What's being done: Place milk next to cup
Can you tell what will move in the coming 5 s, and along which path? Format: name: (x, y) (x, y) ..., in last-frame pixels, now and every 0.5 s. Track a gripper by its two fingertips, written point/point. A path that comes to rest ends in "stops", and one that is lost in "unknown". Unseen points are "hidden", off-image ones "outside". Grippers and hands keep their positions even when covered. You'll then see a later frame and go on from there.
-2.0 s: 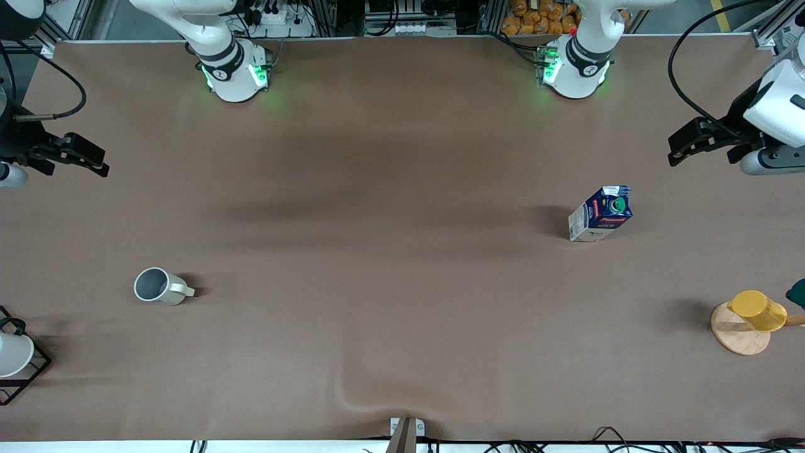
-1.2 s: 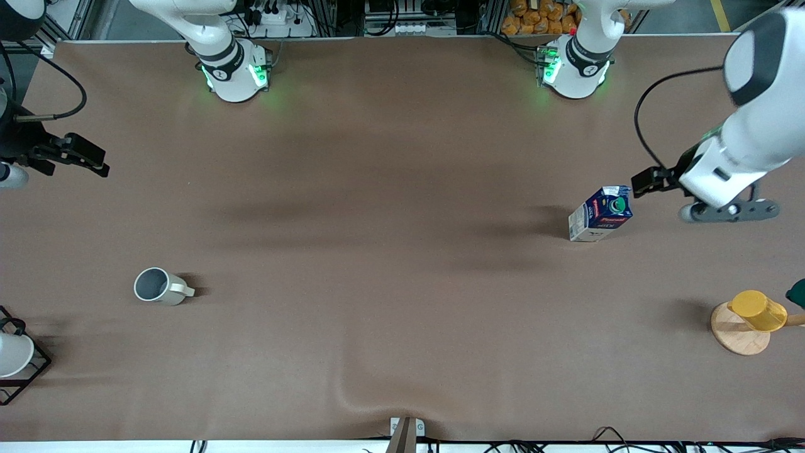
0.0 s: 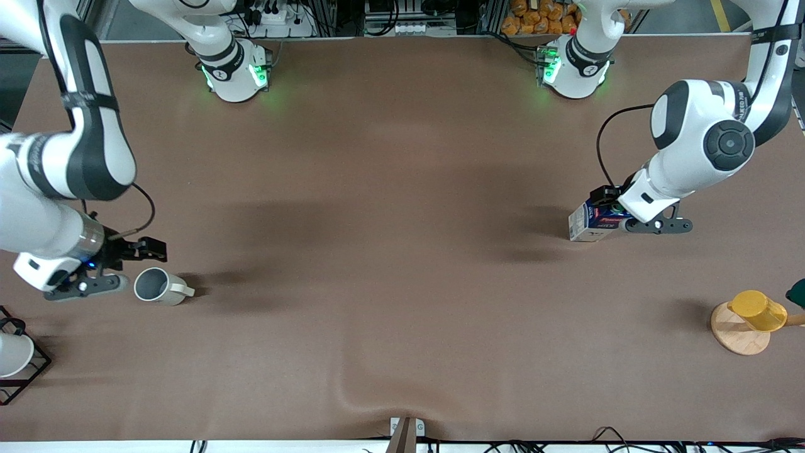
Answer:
blue and white milk carton: (600, 214) (600, 214) (600, 214) (610, 216) (602, 220) (577, 213) (557, 207) (546, 203) stops
grey cup with handle: (161, 286) (161, 286) (161, 286) (159, 288) (149, 302) (179, 321) (196, 319) (211, 313) (262, 301) (325, 288) (390, 273)
robot's left gripper: (597, 205)/(635, 205) (594, 203)/(632, 203) (601, 205)/(621, 205) (615, 205)/(632, 206) (610, 201)/(630, 202) (582, 190)/(602, 192) (561, 187)/(580, 188) (551, 185)/(569, 184) stops
robot's right gripper: (122, 266)/(163, 258) (138, 281)/(174, 267) (150, 289)/(182, 270) (158, 282)/(173, 274) (162, 292)/(163, 291) (192, 309)/(194, 308) (209, 307)/(211, 307) (224, 302)/(225, 302) (271, 291)/(273, 290) (327, 279)/(329, 279) (395, 267)/(396, 267)

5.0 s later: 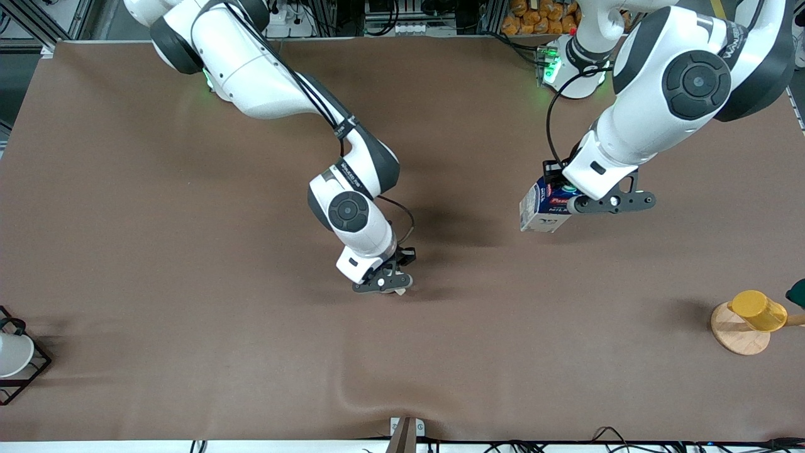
blue and white milk carton: (547, 203) (534, 201) (521, 200) (496, 199) (447, 214) (425, 210) (410, 209) (408, 214) stops
grey cup with handle: (390, 273) (395, 268) (401, 263) stops
robot's left gripper: (552, 185)/(571, 183) (550, 185)/(569, 183) (523, 187)/(541, 184) (496, 186)/(514, 182) (442, 202)/(459, 199) (420, 197)/(436, 195) (404, 195)/(420, 194) (403, 202)/(419, 201) (398, 208)/(417, 206) (385, 207)/(422, 204) (417, 205)/(459, 197)
robot's right gripper: (395, 267)/(396, 267) (409, 259)/(410, 259) (401, 258)/(420, 255) (360, 266)/(398, 265) (258, 258)/(301, 254) (139, 245)/(184, 237) (84, 208)/(132, 201) (67, 193)/(115, 188) (43, 177)/(95, 173) (33, 168)/(86, 165) (29, 165)/(84, 162)

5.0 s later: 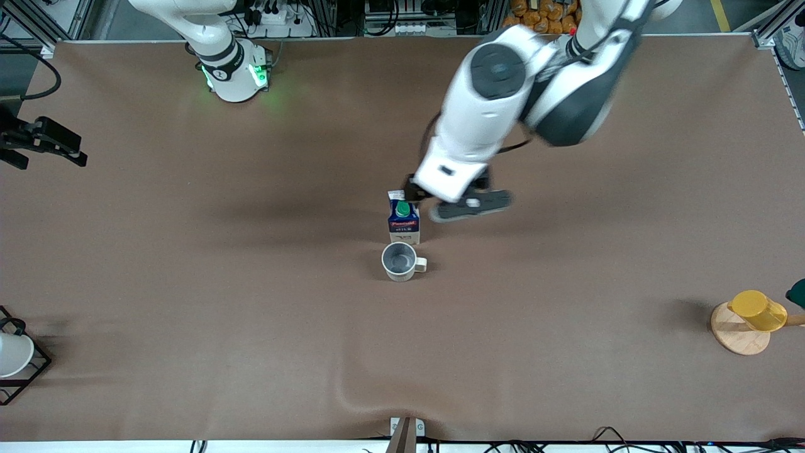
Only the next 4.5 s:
robot's left gripper: (416, 205)/(458, 197) (560, 207)/(605, 191) (655, 189)/(705, 182) (654, 174)/(706, 168) (659, 161)/(713, 158) (663, 154)/(717, 150) (661, 153)/(716, 149) (662, 153)/(716, 149) (656, 157)/(710, 153) (658, 160)/(711, 156)

